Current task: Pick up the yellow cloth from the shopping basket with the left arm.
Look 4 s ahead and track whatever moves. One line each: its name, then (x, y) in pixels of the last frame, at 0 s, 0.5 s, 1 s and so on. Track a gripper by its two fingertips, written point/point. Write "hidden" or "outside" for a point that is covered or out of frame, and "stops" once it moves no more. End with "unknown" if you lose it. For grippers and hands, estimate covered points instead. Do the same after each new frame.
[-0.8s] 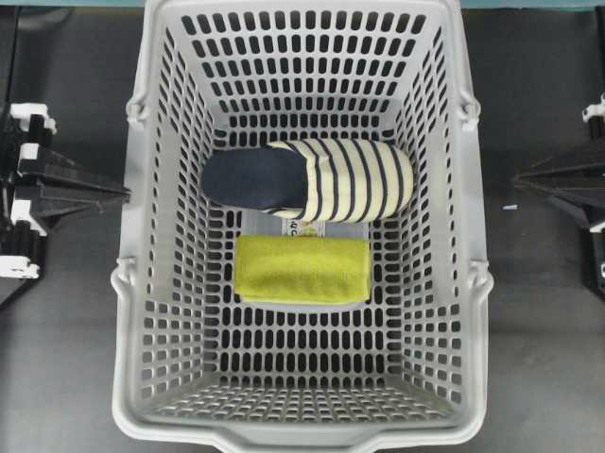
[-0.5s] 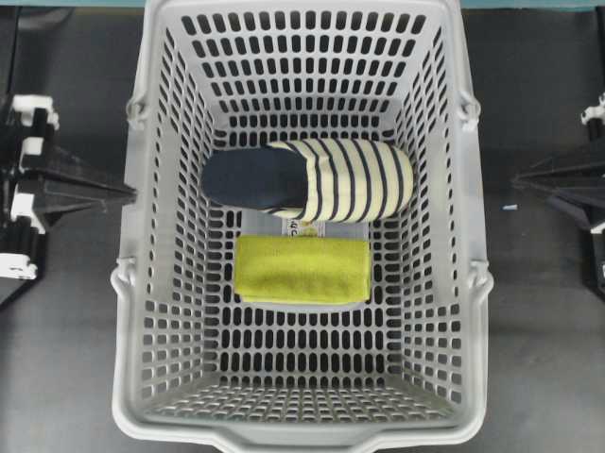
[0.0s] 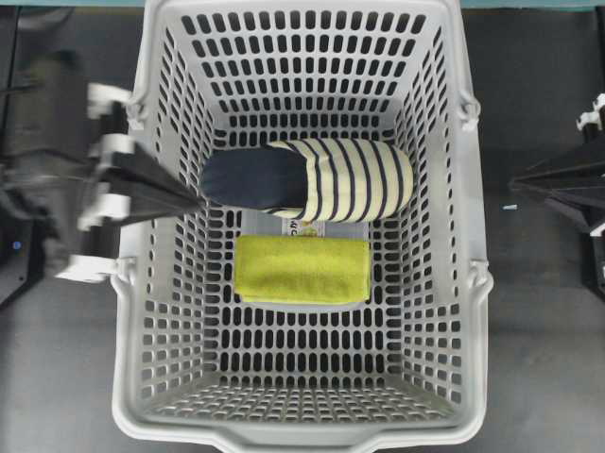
yellow cloth: (302, 270) (302, 270) (302, 270) (302, 270) (302, 271) (304, 257) (306, 243) (303, 237) (301, 232)
robot's left gripper: (230, 198)/(230, 206) (288, 207)/(285, 246) (312, 210)/(308, 281) (321, 230)/(315, 296) (313, 240)/(310, 289) (319, 259)/(317, 274) (326, 226)/(325, 244) (319, 220)/(318, 238) (318, 215)/(317, 234)
robot's right gripper: (531, 184)/(529, 171) (529, 220)/(524, 140) (529, 220)/(523, 142) (529, 219)/(523, 142) (526, 222)/(521, 147) (526, 222)/(521, 148) (527, 222)/(522, 148) (530, 221)/(524, 147) (532, 220)/(526, 147)

